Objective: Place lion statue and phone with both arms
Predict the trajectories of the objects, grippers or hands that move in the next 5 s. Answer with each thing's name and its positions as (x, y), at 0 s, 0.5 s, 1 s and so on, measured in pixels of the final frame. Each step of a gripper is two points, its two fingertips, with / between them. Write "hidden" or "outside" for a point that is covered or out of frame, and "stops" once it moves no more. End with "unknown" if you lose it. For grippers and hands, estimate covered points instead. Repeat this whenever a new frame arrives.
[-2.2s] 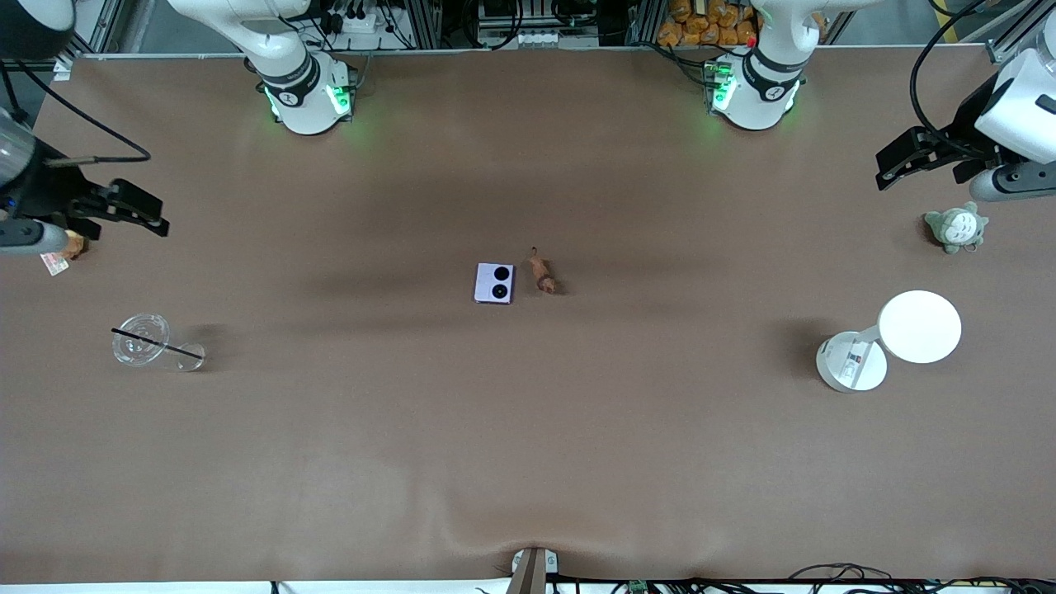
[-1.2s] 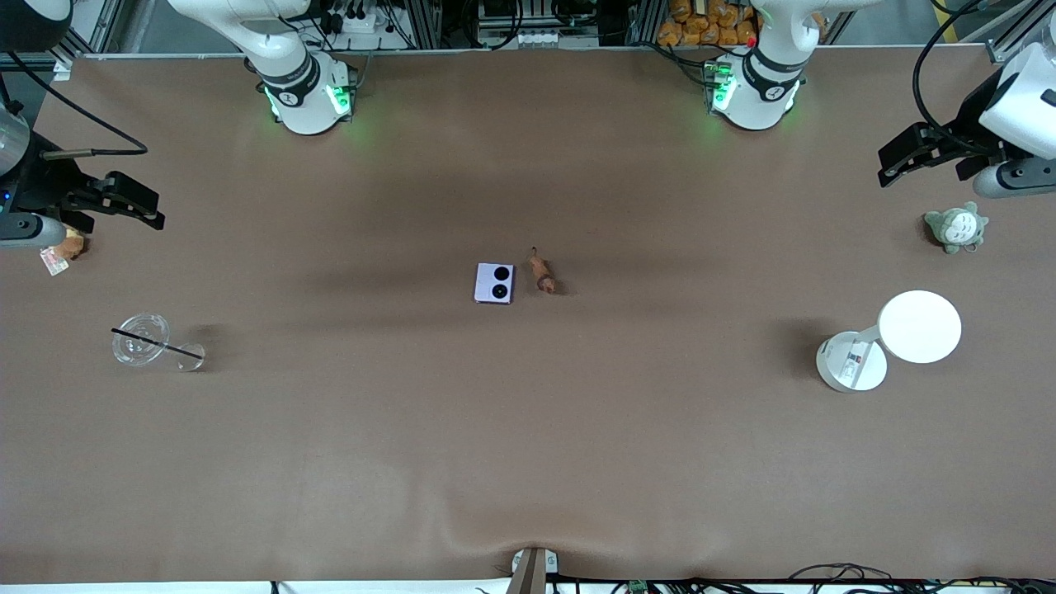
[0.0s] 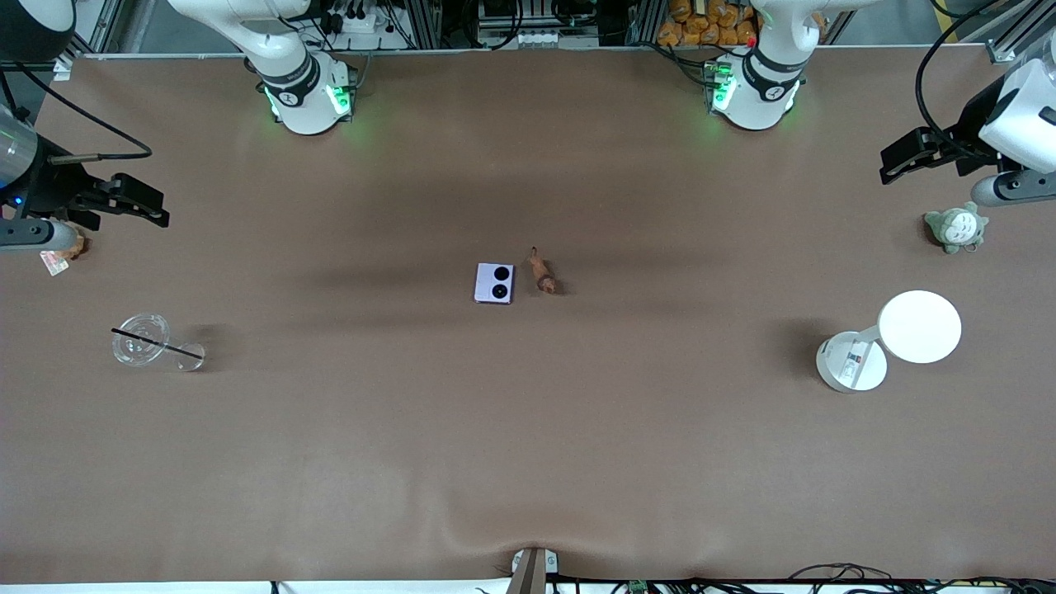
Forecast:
robot's left gripper: (885, 181)/(955, 172) (886, 180)/(956, 171) (874, 177)/(943, 168) (807, 188)/(873, 184) (719, 192)/(780, 189) (638, 222)/(693, 218) (558, 256)/(606, 243) (527, 274)/(570, 257) (518, 273)/(555, 253) (519, 282)/(554, 262) (524, 282)/(552, 265)
robot's right gripper: (102, 224)/(165, 221) (110, 227)/(172, 223) (122, 232)/(182, 229) (124, 232)/(184, 229) (179, 266)/(236, 259) (203, 276)/(254, 270) (208, 271)/(258, 265) (210, 270)/(260, 264) (211, 270)/(261, 263) (211, 269)/(261, 263) (223, 268)/(273, 261)

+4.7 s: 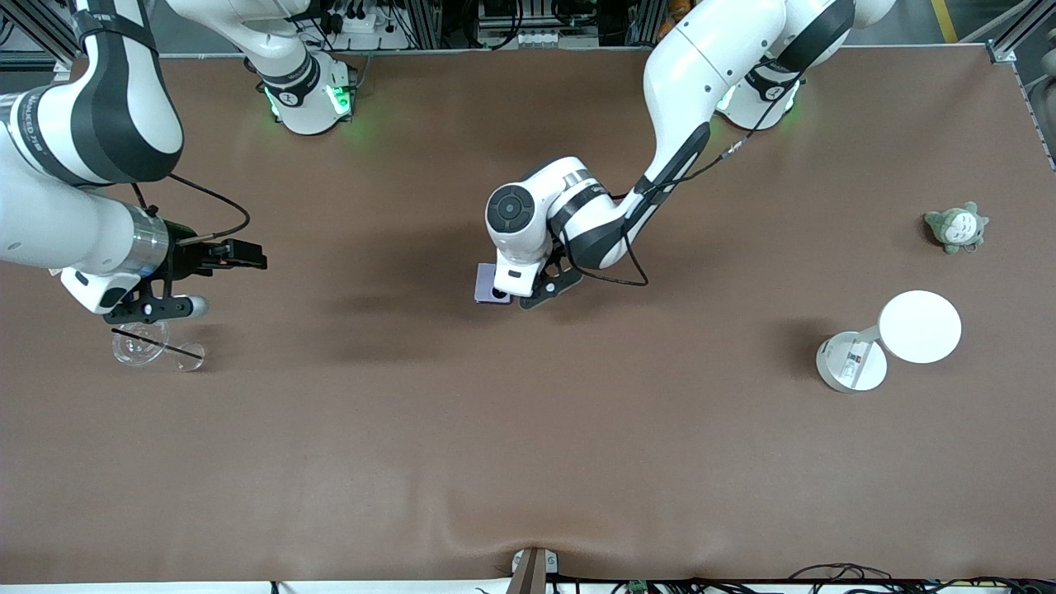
robot's left gripper: (522, 282)/(553, 264) (526, 281)/(551, 267) (533, 279)/(547, 271) (534, 284)/(548, 276) (599, 317)/(613, 307) (682, 333)/(698, 325) (710, 346)/(727, 340) (741, 354)/(758, 351) (755, 354)/(773, 351) (789, 364)/(807, 362) (790, 366)/(809, 365)
robot's right gripper: (214, 269)/(264, 263) (231, 267)/(281, 260) (251, 267)/(302, 262) (276, 267)/(327, 264) (347, 290)/(395, 291) (426, 286)/(472, 287) (471, 285)/(512, 284) stops

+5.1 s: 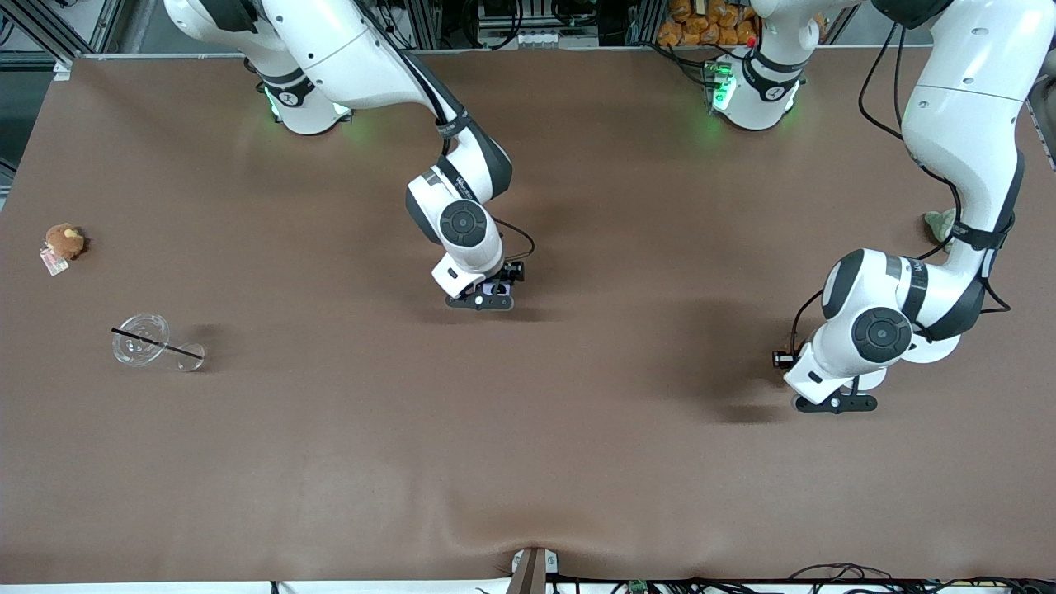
lavender folded phone: (493, 282) (444, 314) (301, 338) (250, 314) (241, 320) (244, 327) stops
robot's left gripper: (786, 367)/(813, 365) (782, 364)/(832, 361) (801, 328)/(857, 321) (849, 294)/(914, 281) (883, 248)/(958, 236) (934, 220)/(1013, 216) (900, 182)/(973, 179) (882, 168)/(953, 166) (884, 174)/(955, 171) (889, 190)/(959, 188) (893, 188)/(964, 183)
robot's right gripper: (475, 279)/(509, 280) (429, 305)/(464, 310) (282, 327)/(319, 332) (235, 307)/(270, 308) (227, 314)/(262, 315) (230, 323)/(265, 324) (229, 317)/(269, 318) (218, 303)/(260, 304) (186, 292)/(232, 292) (85, 263)/(144, 262) (56, 196)/(120, 196)

